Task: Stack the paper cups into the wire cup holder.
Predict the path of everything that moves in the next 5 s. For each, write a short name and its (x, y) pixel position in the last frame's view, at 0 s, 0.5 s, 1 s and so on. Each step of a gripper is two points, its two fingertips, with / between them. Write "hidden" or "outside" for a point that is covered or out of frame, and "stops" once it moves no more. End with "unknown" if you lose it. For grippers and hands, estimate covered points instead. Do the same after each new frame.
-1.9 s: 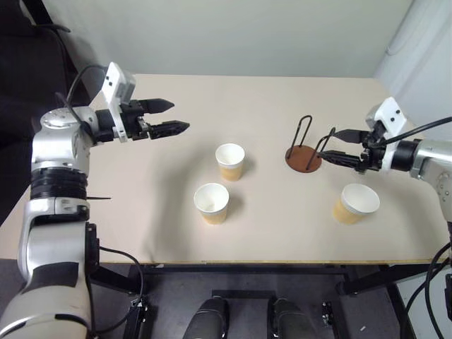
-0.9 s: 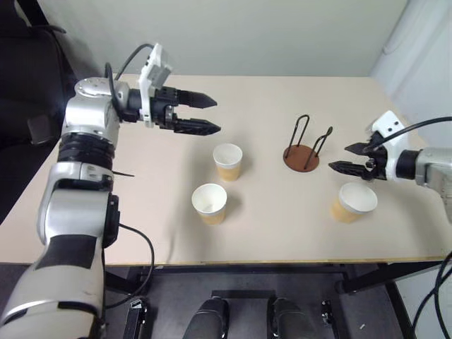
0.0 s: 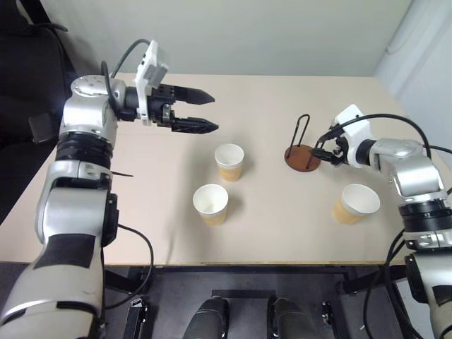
wire cup holder with brown base: (306, 148) (299, 145) (295, 144) (289, 156) (283, 168) (279, 175) (277, 177) (279, 178) (284, 180) stops
left gripper: (215, 100)/(219, 127) (213, 99)/(217, 126) (213, 98)/(217, 125) (209, 100)/(214, 127) (206, 102)/(210, 128) (204, 103)/(208, 129) (205, 103)/(209, 129) (208, 103)/(212, 129) (211, 106)/(215, 132) (217, 116)/(214, 144) (222, 126)/(213, 155)
right gripper: (321, 138)/(309, 151) (308, 140)/(300, 152) (302, 143)/(300, 148) (297, 154)/(295, 158) (292, 164)/(290, 169) (289, 171)/(287, 176) (289, 172)/(286, 180) (295, 164)/(289, 184) (301, 154)/(294, 174) (319, 139)/(311, 162) (338, 123)/(329, 149)

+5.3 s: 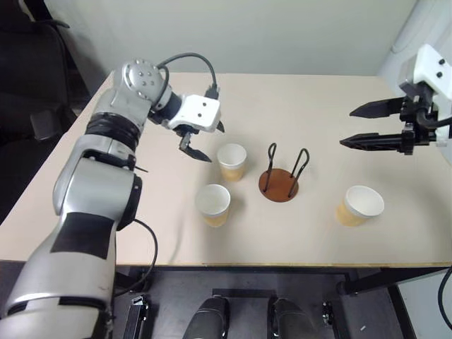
white and tan paper cup: (230, 161) (230, 161) (230, 161) (230, 161) (232, 161) (229, 163) (240, 132) (273, 92) (290, 108) (293, 121) (293, 132)
left gripper: (225, 132)/(212, 162) (226, 140)/(213, 168) (228, 146)/(214, 173) (233, 150)/(217, 175) (234, 157)/(223, 174) (228, 162)/(222, 171) (238, 135)/(233, 141) (270, 101)/(266, 107) (286, 115)/(282, 122) (289, 127)/(284, 133) (288, 136)/(283, 143)
right gripper: (349, 114)/(339, 142) (345, 111)/(336, 141) (338, 107)/(331, 138) (337, 107)/(331, 138) (338, 108)/(331, 138) (345, 107)/(338, 136) (360, 104)/(351, 132) (374, 104)/(364, 131) (377, 107)/(367, 135) stops

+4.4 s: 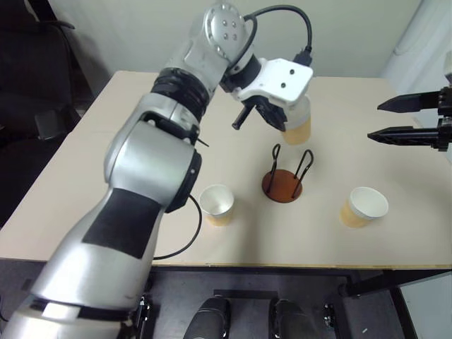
white and tan paper cup: (293, 119) (293, 130) (292, 140) (290, 158) (290, 174) stops
white and tan paper cup: (358, 204) (358, 204) (358, 204) (358, 204) (358, 204) (358, 204) (358, 204) (362, 205) (369, 207) (377, 152) (342, 121)
left gripper: (290, 125)/(285, 131) (288, 134)/(283, 141) (287, 144)/(282, 150) (295, 137)/(281, 155) (291, 110)/(275, 143) (263, 98)/(255, 135) (253, 126)/(240, 159) (252, 135)/(239, 168) (239, 129)/(230, 161) (228, 114)/(224, 145) (227, 108)/(223, 139)
right gripper: (377, 107)/(367, 135) (377, 108)/(367, 136) (376, 108)/(366, 136) (375, 112)/(365, 139) (366, 134)/(357, 158) (359, 173)/(351, 196) (364, 196)/(359, 221) (360, 205)/(356, 225) (366, 209)/(360, 222) (379, 155)/(367, 168) (347, 124)/(333, 138)

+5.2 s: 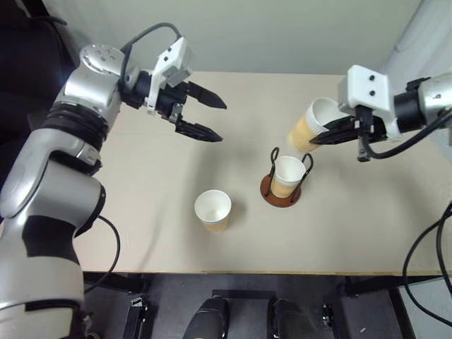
white and tan paper cup: (316, 125) (304, 140) (296, 150) (291, 163) (291, 170) stops
left gripper: (227, 108)/(223, 139) (226, 108)/(222, 139) (226, 108)/(221, 140) (226, 108)/(221, 141) (226, 119)/(216, 152) (229, 138)/(214, 169) (235, 154)/(216, 181) (236, 163)/(215, 189) (236, 173)/(214, 198) (239, 183)/(216, 207) (235, 186)/(219, 203)
right gripper: (322, 127)/(309, 142) (309, 142)/(299, 156) (301, 152)/(293, 165) (291, 160)/(290, 175) (305, 136)/(303, 157) (332, 110)/(325, 135) (352, 109)/(344, 134) (362, 107)/(354, 131) (358, 113)/(351, 138) (344, 133)/(340, 159) (341, 136)/(337, 162)

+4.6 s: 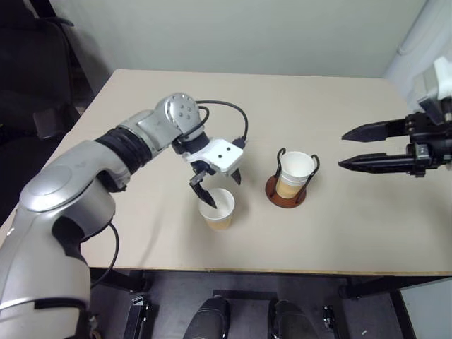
white and tan paper cup: (214, 204) (213, 201) (212, 197) (221, 182) (248, 153) (271, 135) (283, 136) (290, 139) (292, 143) (292, 155) (294, 161)
left gripper: (239, 185)/(217, 208) (234, 186)/(220, 202) (229, 187)/(223, 195) (237, 172)/(233, 178) (264, 140)/(261, 147) (287, 120)/(284, 128) (301, 121)/(298, 130) (308, 124)/(304, 132) (309, 128)/(306, 136) (310, 137)/(303, 147) (317, 125)/(303, 150)
right gripper: (341, 138)/(338, 164) (341, 135)/(337, 161) (341, 133)/(336, 159) (349, 130)/(344, 155) (365, 125)/(360, 150) (375, 124)/(370, 148) (376, 129)/(372, 153) (378, 133)/(373, 157) (379, 133)/(374, 156) (376, 135)/(371, 158) (375, 136)/(370, 160)

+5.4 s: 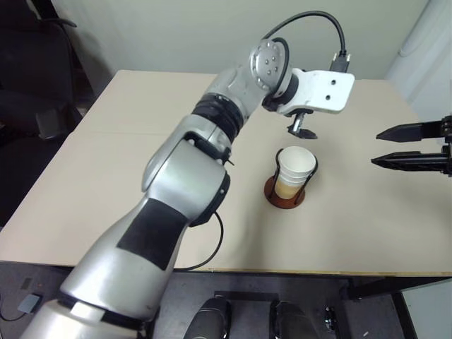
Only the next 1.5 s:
left gripper: (331, 107)/(318, 138) (289, 101)/(287, 126) (248, 95)/(255, 114) (222, 89)/(234, 105)
right gripper: (375, 137)/(371, 161) (373, 137)/(366, 157) (371, 137)/(361, 153) (368, 137)/(357, 152)

